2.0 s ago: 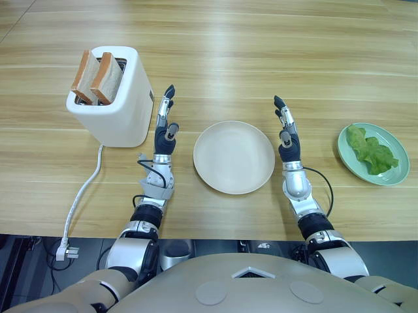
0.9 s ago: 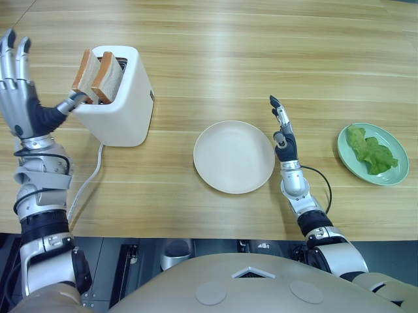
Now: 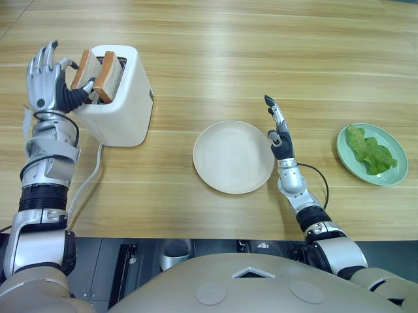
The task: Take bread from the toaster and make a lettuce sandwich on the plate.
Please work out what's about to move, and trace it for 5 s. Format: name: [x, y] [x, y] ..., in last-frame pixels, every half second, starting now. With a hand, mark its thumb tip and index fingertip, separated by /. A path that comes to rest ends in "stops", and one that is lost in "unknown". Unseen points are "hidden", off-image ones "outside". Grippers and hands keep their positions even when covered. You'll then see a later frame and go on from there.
bread slice: [88, 78] [90, 79] [88, 78] [86, 78] [78, 73] [61, 62] [44, 51] [77, 69] [186, 129] [248, 165] [241, 164]
left robot hand: [93, 80]/[77, 67] [87, 74]/[76, 59] [86, 79]/[66, 59] [87, 87]/[53, 61] [78, 86]/[41, 60] [53, 70]/[28, 56] [28, 54]/[15, 52] [59, 66]/[54, 68] [172, 119]/[168, 114] [236, 154]/[234, 140] [226, 160]/[226, 133]
right robot hand: [270, 133]/[266, 96] [270, 132]/[266, 96] [270, 132]/[267, 96] [270, 132]/[267, 97] [271, 132]/[268, 96] [272, 131]/[269, 95] [273, 130]/[270, 93] [299, 131]/[299, 101] [361, 136]/[370, 124] [391, 141]/[407, 138] [369, 145]/[394, 138]

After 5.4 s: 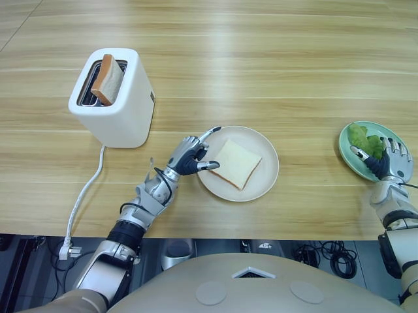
lettuce leaf: [375, 151] [378, 143] [377, 124] [294, 133] [244, 143] [237, 157] [226, 167] [255, 113] [236, 146] [229, 176] [231, 181]
left robot hand: [218, 165]/[220, 128] [208, 160]/[208, 115] [195, 151]/[192, 105] [188, 146]/[181, 95] [173, 137]/[157, 82] [157, 126]/[133, 71] [156, 123]/[133, 70] [157, 124]/[133, 72] [159, 126]/[137, 76] [158, 127]/[136, 78] [142, 125]/[110, 75]
right robot hand: [352, 148]/[383, 138] [370, 155]/[381, 143] [366, 136]/[376, 126] [293, 144]/[297, 133] [249, 154]/[248, 143] [243, 168]/[240, 158] [235, 172]/[233, 162] [262, 124]/[261, 112] [244, 155]/[242, 146] [240, 175]/[238, 141] [252, 170]/[254, 129]

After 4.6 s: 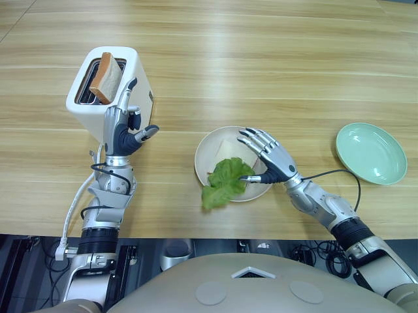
bread slice: [106, 78] [106, 78] [106, 78] [105, 78] [102, 74] [112, 68] [207, 113] [234, 151] [234, 156] [230, 163] [231, 165]
beige plate: [236, 164] [236, 164] [236, 164] [235, 164] [234, 164] [234, 164] [234, 164] [234, 164] [236, 163] [227, 165] [226, 165]
left robot hand: [158, 128]/[136, 79] [138, 125]/[104, 74] [115, 100]/[75, 61] [105, 89]/[74, 65] [98, 81]/[82, 72] [98, 60]/[83, 50] [194, 88]/[188, 76] [233, 124]/[228, 118] [227, 132]/[223, 128] [214, 130]/[206, 109] [203, 149]/[195, 112]
right robot hand: [240, 178]/[238, 138] [255, 168]/[258, 127] [256, 162]/[262, 120] [256, 160]/[262, 117] [254, 160]/[261, 118] [259, 162]/[268, 118] [279, 165]/[291, 109] [248, 196]/[240, 142] [238, 208]/[227, 162] [234, 207]/[222, 167] [246, 193]/[239, 165]

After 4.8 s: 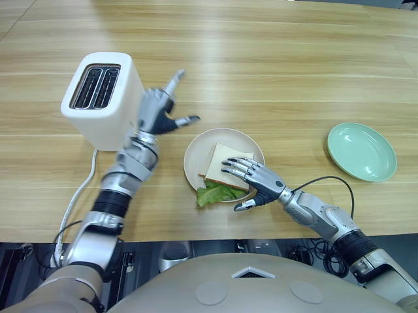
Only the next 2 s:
bread slice: [223, 166] [229, 165] [227, 165] [222, 140] [218, 111]
bread slice: [229, 166] [234, 163] [233, 163] [226, 138] [221, 109]
lettuce leaf: [222, 185] [228, 183] [227, 183] [223, 156] [220, 124]
beige plate: [224, 165] [229, 165] [227, 165] [219, 140] [214, 112]
left robot hand: [199, 118]/[183, 71] [208, 194]/[213, 174] [205, 205]/[205, 195] [211, 180]/[209, 174] [214, 144]/[212, 139]
right robot hand: [234, 209]/[221, 170] [265, 169]/[265, 159] [258, 187]/[260, 181] [244, 169]/[248, 164] [231, 139]/[234, 135]

